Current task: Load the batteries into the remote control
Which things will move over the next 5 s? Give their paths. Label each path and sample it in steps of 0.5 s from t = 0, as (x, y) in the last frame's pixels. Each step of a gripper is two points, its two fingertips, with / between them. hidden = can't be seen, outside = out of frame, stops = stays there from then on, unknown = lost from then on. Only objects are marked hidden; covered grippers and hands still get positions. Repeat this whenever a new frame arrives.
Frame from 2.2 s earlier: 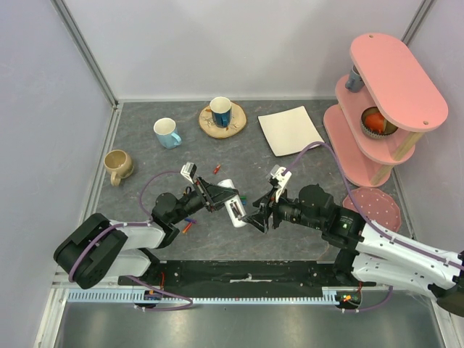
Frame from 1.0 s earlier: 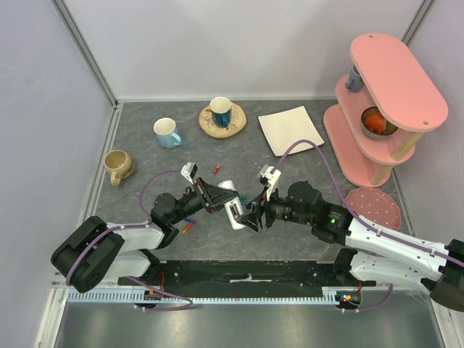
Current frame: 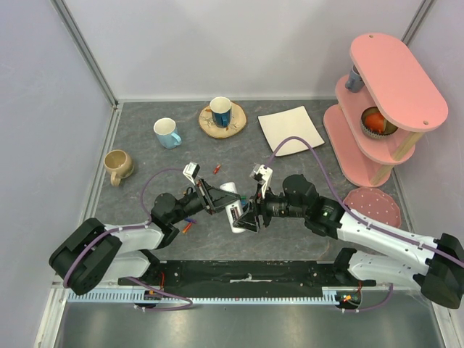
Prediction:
robot's right gripper: (234, 222)/(240, 211) (233, 220)/(238, 210) (232, 221)/(238, 210) (235, 218)/(243, 206) (238, 206)/(248, 196) (239, 200)/(250, 192) (238, 204)/(248, 196) (239, 207)/(249, 199) (243, 203)/(253, 196) (241, 196)/(249, 189) (238, 206)/(246, 199)

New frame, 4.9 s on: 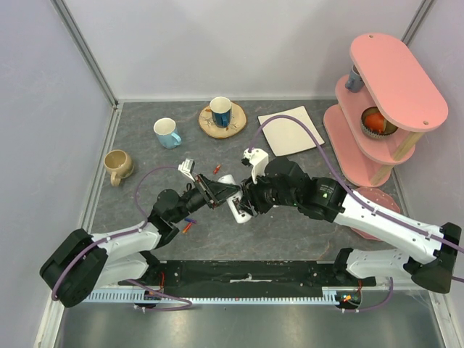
robot's right gripper: (238, 206)/(246, 199) (236, 209)/(243, 203) (237, 209)/(242, 204) (236, 210)/(242, 203) (236, 209)/(241, 204) (235, 208)/(240, 204) (236, 208)/(237, 206) (237, 207)/(237, 207) (238, 210)/(238, 210) (236, 209)/(237, 209) (239, 214)/(240, 214)

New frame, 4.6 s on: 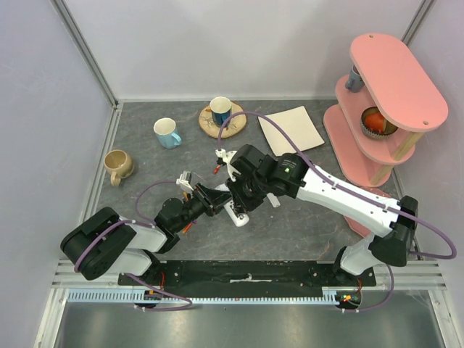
robot's right gripper: (237, 211)/(237, 211) (240, 214)/(240, 214) (240, 217)/(240, 217) (238, 217)/(238, 216) (237, 217)/(237, 217) (237, 217)/(239, 216) (237, 216)/(240, 214) (234, 212)/(240, 209) (234, 205)/(241, 201) (251, 202)/(268, 191) (243, 219)/(255, 205)

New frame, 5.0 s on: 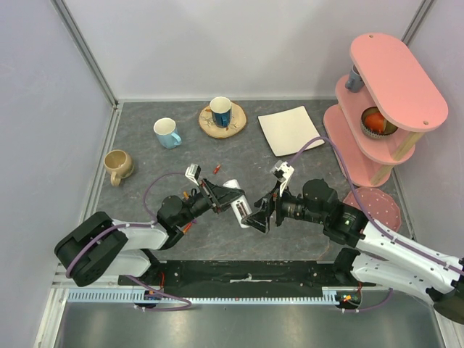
white remote control: (238, 204) (239, 206) (239, 207) (239, 209) (239, 209) (239, 211) (239, 212) (240, 215) (242, 215) (229, 210) (209, 210)
robot's left gripper: (244, 193)/(244, 191) (246, 194)/(245, 193) (245, 196)/(245, 195) (246, 197)/(245, 196) (246, 198)/(245, 197) (245, 199)/(245, 199) (246, 202)/(245, 202) (248, 204)/(247, 204) (250, 206)/(249, 206) (235, 199)/(235, 198) (213, 198)/(212, 198)
robot's right gripper: (242, 220)/(254, 205) (243, 221)/(250, 206) (244, 222)/(250, 208) (241, 226)/(246, 213) (240, 227)/(245, 214) (239, 227)/(243, 216) (238, 228)/(241, 219) (235, 226)/(238, 219) (234, 220)/(239, 210) (250, 196)/(262, 186) (249, 202)/(260, 196)

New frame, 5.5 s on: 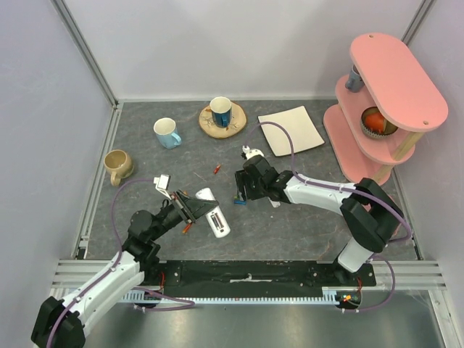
blue battery: (240, 202) hidden hidden hidden hidden hidden hidden hidden hidden (257, 200) (257, 200)
robot's right gripper: (239, 195)/(254, 191) (234, 198)/(252, 196) (238, 201)/(256, 200) (234, 201)/(251, 199) (234, 200)/(248, 199) (237, 201)/(247, 201) (250, 201)/(261, 201) (255, 198)/(264, 202) (251, 196)/(267, 201) (242, 191)/(255, 186) (253, 200)/(261, 191)

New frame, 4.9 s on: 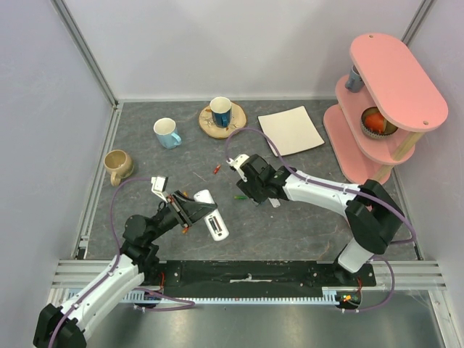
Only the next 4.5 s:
white remote control: (211, 215) (210, 215) (210, 215) (210, 215) (215, 214) (220, 206) (224, 197) stops
blue battery: (257, 200) hidden hidden hidden (258, 198) (251, 197) (241, 196) (235, 195) stops
robot's left gripper: (216, 203)/(216, 204) (215, 204)/(215, 205) (215, 204)/(215, 204) (216, 203)/(215, 204) (219, 203)/(219, 203) (226, 196)/(226, 195) (228, 185)/(228, 183) (231, 187)/(231, 185) stops
robot's right gripper: (253, 199)/(261, 190) (253, 205)/(259, 198) (254, 203)/(259, 196) (253, 202)/(256, 199) (257, 201)/(257, 201) (248, 189)/(248, 189) (241, 193)/(241, 193) (235, 190)/(235, 190) (233, 192)/(233, 192) (233, 196)/(233, 196)

